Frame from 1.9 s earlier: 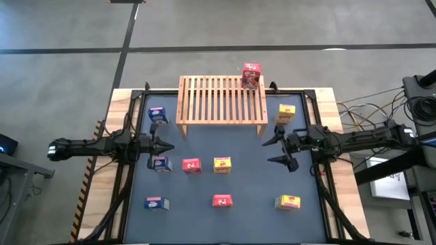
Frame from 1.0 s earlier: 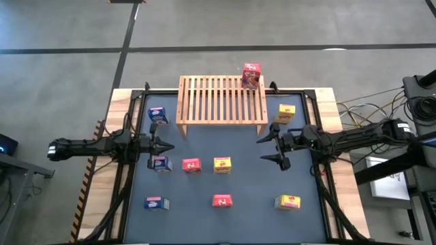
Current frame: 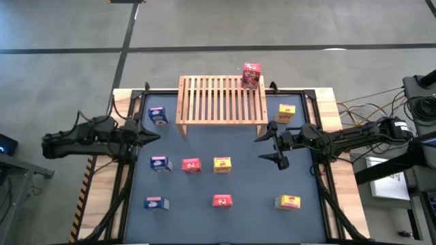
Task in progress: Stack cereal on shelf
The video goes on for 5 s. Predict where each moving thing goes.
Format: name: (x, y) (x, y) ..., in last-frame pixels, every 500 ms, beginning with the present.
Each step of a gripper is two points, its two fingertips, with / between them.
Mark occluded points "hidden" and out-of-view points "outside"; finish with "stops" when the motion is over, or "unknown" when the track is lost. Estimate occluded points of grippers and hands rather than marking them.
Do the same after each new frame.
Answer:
blue cereal box: (161, 164) (161, 164) (161, 164) (161, 164) (161, 164) (161, 165) (162, 165) (170, 139) (178, 106) (186, 87) (191, 74)
robot's left gripper: (161, 137)/(161, 137) (150, 146)/(150, 146) (159, 156)/(159, 156) (156, 157)/(156, 162) (155, 156)/(157, 167) (158, 158)/(159, 168) (160, 160)/(161, 166) (162, 133)/(164, 140) (171, 97)/(173, 106) (181, 75)/(183, 82) (187, 72)/(187, 78)
robot's right gripper: (258, 155)/(254, 142) (257, 155)/(254, 141) (257, 156)/(253, 141) (257, 156)/(253, 141) (256, 155)/(253, 141) (255, 154)/(252, 140) (255, 153)/(252, 139) (254, 153)/(252, 139) (254, 152)/(252, 138) (252, 149)/(251, 135) (251, 146)/(251, 132)

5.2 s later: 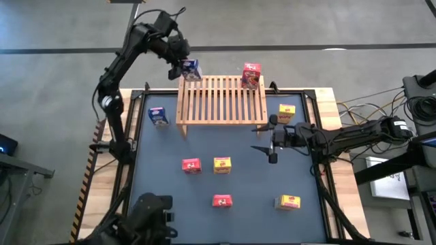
robot's left gripper: (189, 65)/(189, 71) (187, 70)/(187, 75) (187, 69)/(187, 75) (188, 68)/(188, 76) (183, 58)/(184, 67) (179, 66)/(178, 73) (172, 72)/(173, 78) (174, 75)/(175, 80) (179, 73)/(181, 80) (182, 74)/(184, 82) (185, 75)/(186, 82)

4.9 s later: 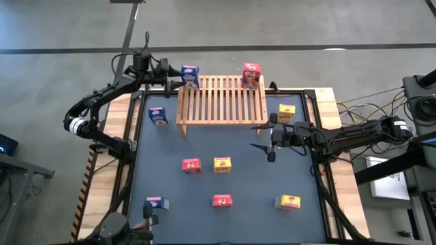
robot's left gripper: (185, 75)/(186, 83) (186, 75)/(188, 82) (187, 74)/(188, 81) (188, 74)/(189, 82) (185, 75)/(187, 84) (173, 83)/(175, 92) (172, 105)/(173, 116) (179, 124)/(179, 135) (186, 128)/(186, 138) (189, 128)/(190, 138) (194, 134)/(194, 144)
robot's right gripper: (249, 143)/(250, 129) (249, 143)/(250, 129) (249, 143)/(250, 129) (249, 143)/(250, 129) (249, 143)/(250, 129) (249, 143)/(250, 129) (249, 144)/(250, 130) (250, 147)/(249, 134) (250, 148)/(249, 135) (259, 140)/(260, 127) (264, 150)/(263, 136)

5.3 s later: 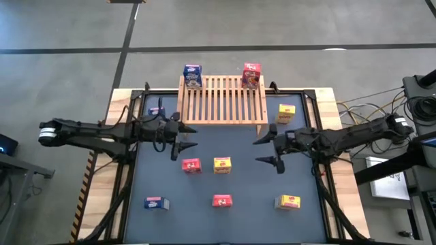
robot's right gripper: (254, 159)/(252, 145) (239, 168)/(237, 155) (228, 172)/(226, 159) (251, 142)/(253, 128) (276, 120)/(285, 111) (286, 110)/(297, 101) (284, 111)/(292, 101) (281, 114)/(287, 104) (283, 110)/(289, 100) (281, 113)/(285, 103) (279, 114)/(284, 104)

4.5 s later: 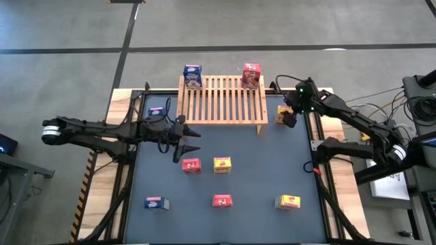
yellow cereal box: (285, 115) (286, 115) (286, 115) (287, 114) (287, 114) (287, 114) (287, 115) (289, 112) (285, 108) (268, 118) (256, 118)
robot's left gripper: (201, 137)/(200, 148) (201, 137)/(200, 148) (201, 137)/(200, 148) (201, 137)/(200, 148) (201, 137)/(200, 148) (201, 137)/(200, 148) (201, 137)/(200, 148) (201, 138)/(200, 148) (202, 136)/(201, 147) (205, 130)/(204, 142) (216, 126)/(216, 138)
robot's right gripper: (281, 113)/(285, 103) (279, 114)/(284, 104) (282, 110)/(287, 101) (281, 112)/(286, 103) (282, 113)/(287, 103) (287, 112)/(291, 102) (286, 115)/(290, 107) (287, 111)/(289, 106) (287, 106)/(288, 101) (273, 115)/(273, 109) (254, 119)/(254, 112)

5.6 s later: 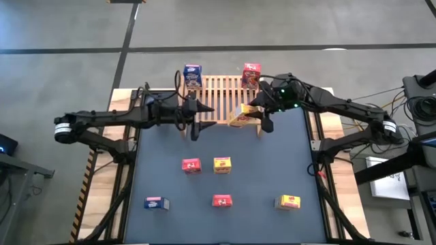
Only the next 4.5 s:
yellow cereal box: (243, 116) (234, 114) (235, 115) (235, 113) (233, 111) (230, 96) (230, 89) (222, 90) (217, 92) (215, 95)
robot's left gripper: (214, 110)/(216, 122) (222, 107)/(225, 123) (224, 108)/(227, 121) (225, 111)/(226, 119) (224, 108)/(225, 115) (222, 96)/(223, 103) (223, 86)/(224, 93) (218, 89)/(218, 96) (214, 90)/(214, 97) (212, 92)/(211, 100)
robot's right gripper: (244, 115)/(244, 108) (236, 113)/(236, 107) (235, 115)/(235, 108) (235, 114)/(234, 107) (237, 114)/(236, 104) (245, 112)/(244, 98) (246, 112)/(246, 99) (248, 111)/(249, 98) (239, 101)/(240, 87) (233, 99)/(234, 86)

